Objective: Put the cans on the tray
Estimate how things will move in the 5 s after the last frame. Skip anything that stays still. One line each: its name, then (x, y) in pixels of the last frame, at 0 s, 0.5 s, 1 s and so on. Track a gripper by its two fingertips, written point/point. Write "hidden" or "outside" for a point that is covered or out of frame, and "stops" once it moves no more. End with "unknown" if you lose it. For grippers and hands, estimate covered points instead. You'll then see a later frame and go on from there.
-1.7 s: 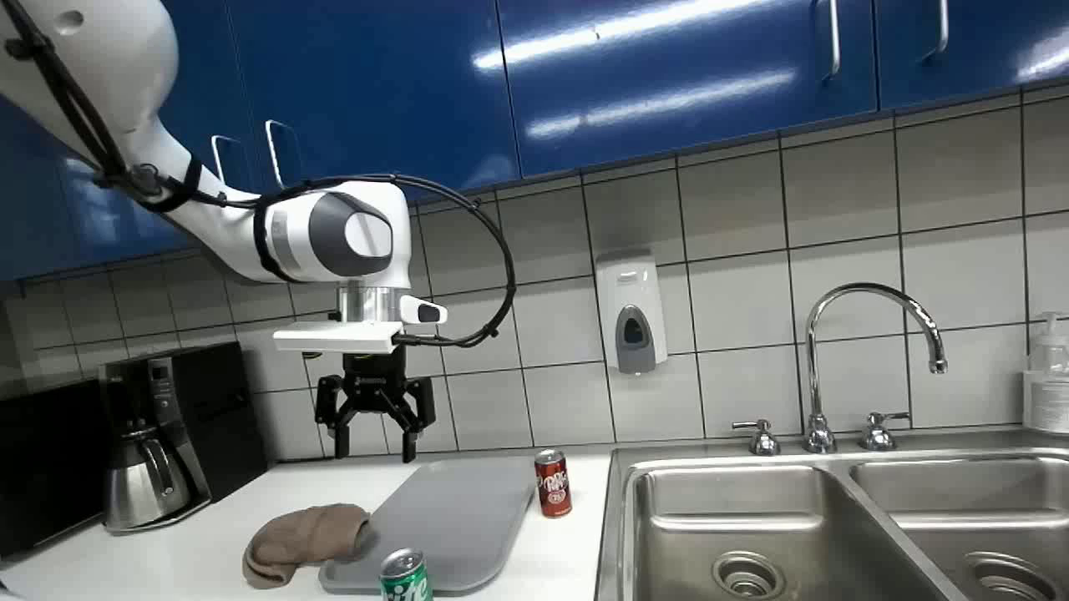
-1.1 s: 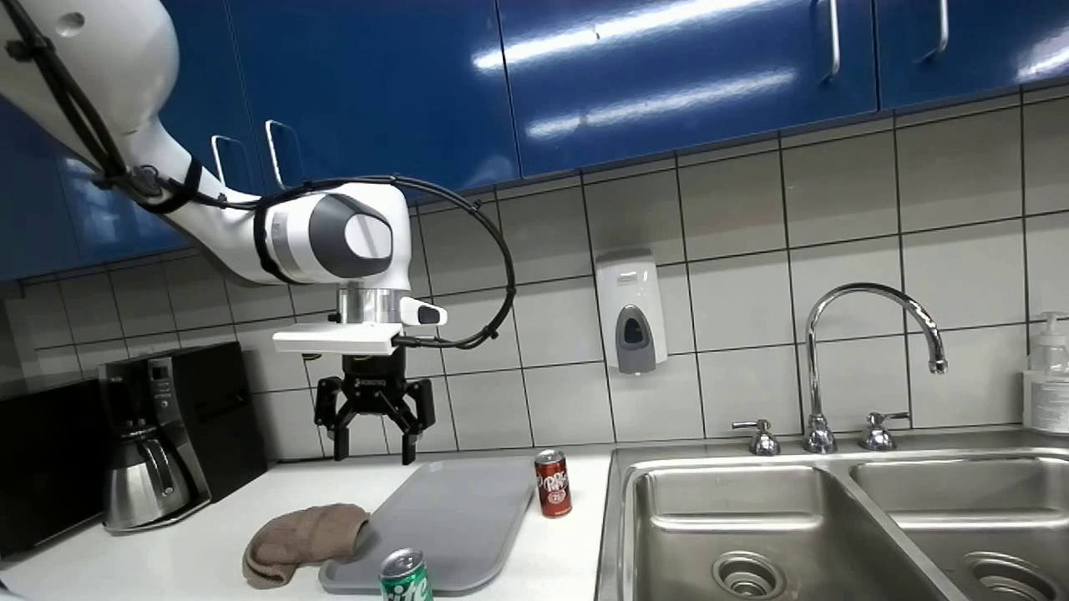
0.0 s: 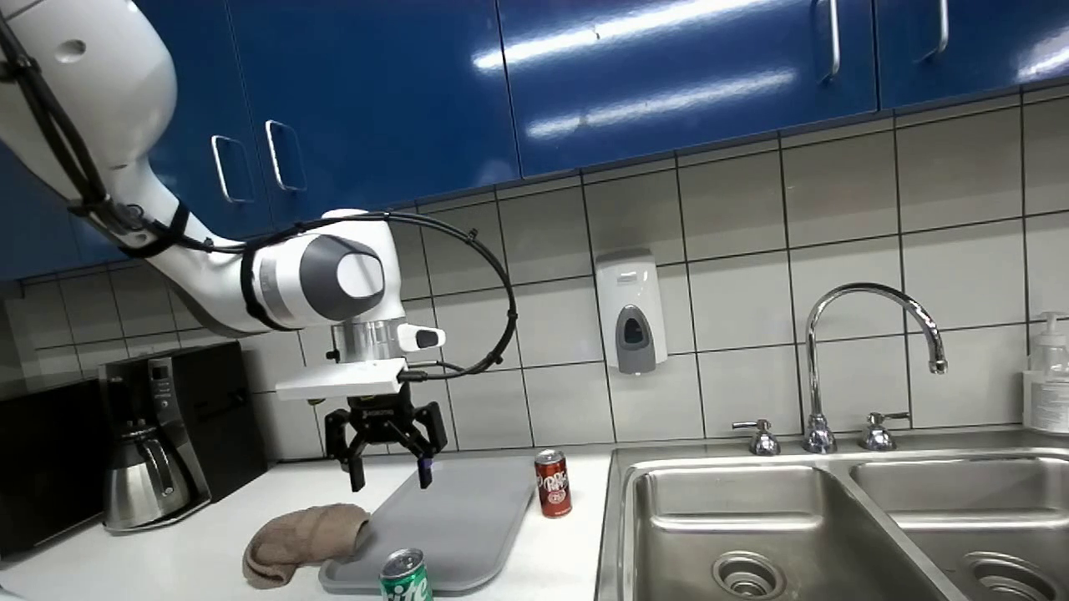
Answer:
green Sprite can: (409, 598) (409, 598) (409, 598) (409, 598) (409, 598) (409, 598) (409, 598) (406, 598) (404, 586) (403, 564) (404, 540)
gripper: (426, 484)/(362, 490) (429, 510)/(363, 518) (433, 539)/(367, 547) (441, 561)/(376, 569) (442, 580)/(377, 589) (443, 579)/(377, 589) (443, 578)/(378, 589) (436, 584)/(382, 593) (429, 590)/(385, 597) (424, 564)/(382, 570) (429, 529)/(388, 535)

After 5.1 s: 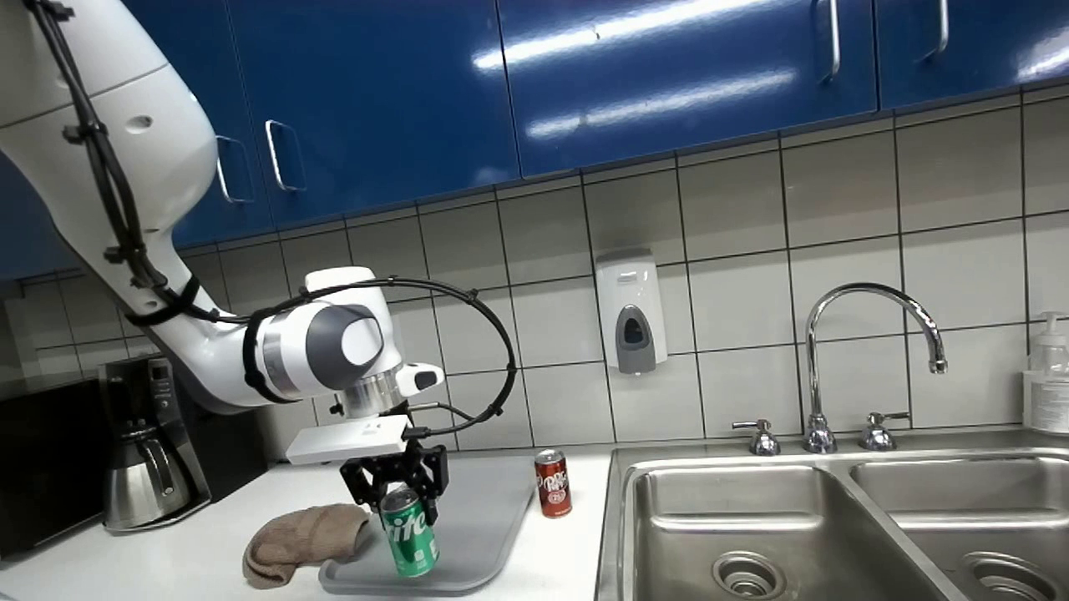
green Sprite can: (408, 533) (423, 530) (436, 530) stops
gripper: (432, 521)/(392, 527) (446, 512)/(409, 518) (458, 521)/(423, 527) (467, 517)/(424, 524) (476, 502)/(425, 509) (482, 472)/(433, 479) (497, 454)/(449, 461) (526, 457)/(478, 462) (534, 461)/(486, 465) (533, 463)/(485, 467) (539, 472)/(493, 477)

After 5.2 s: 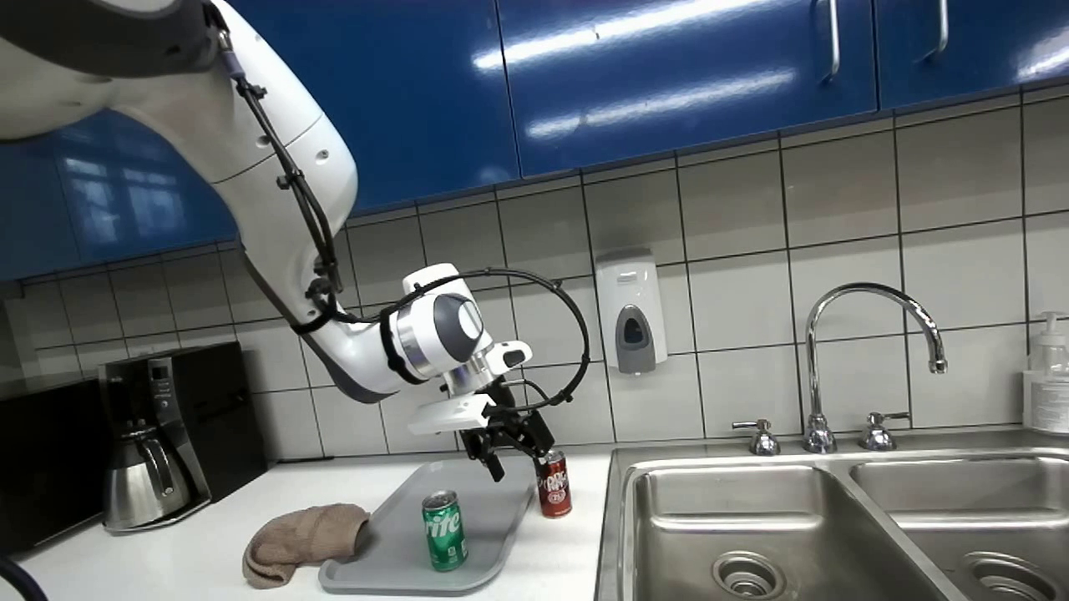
gripper: (546, 476)/(501, 480) (556, 487)/(512, 487) (566, 483)/(523, 482) (572, 483)/(530, 481) (581, 483)/(539, 481) (583, 479)/(542, 478) (578, 481)/(536, 479) (574, 486)/(542, 484) (576, 488)/(546, 486) (576, 480)/(546, 478) (566, 467)/(537, 465)

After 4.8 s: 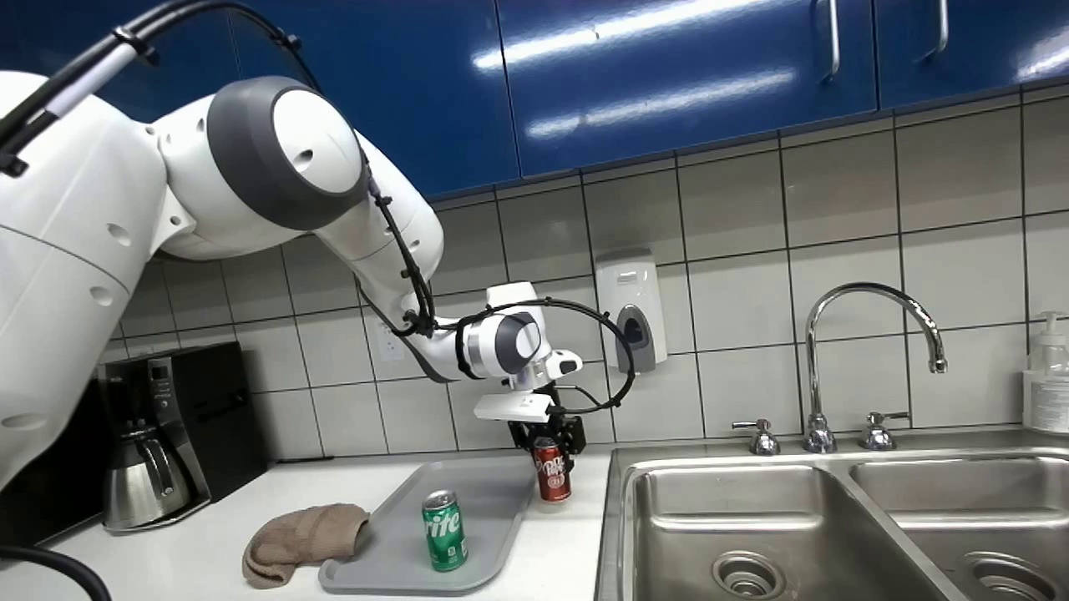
red Dr Pepper can: (551, 469) (534, 463) (516, 461) (505, 464) stops
gripper: (571, 471)/(543, 469) (553, 463)/(525, 462) (534, 461)/(505, 461) (522, 463)/(493, 465) (520, 466)/(489, 469) (524, 453)/(483, 458) (524, 444)/(484, 449) (520, 431)/(479, 437) (512, 430)/(468, 435) (498, 426)/(452, 433) (482, 418)/(433, 425)

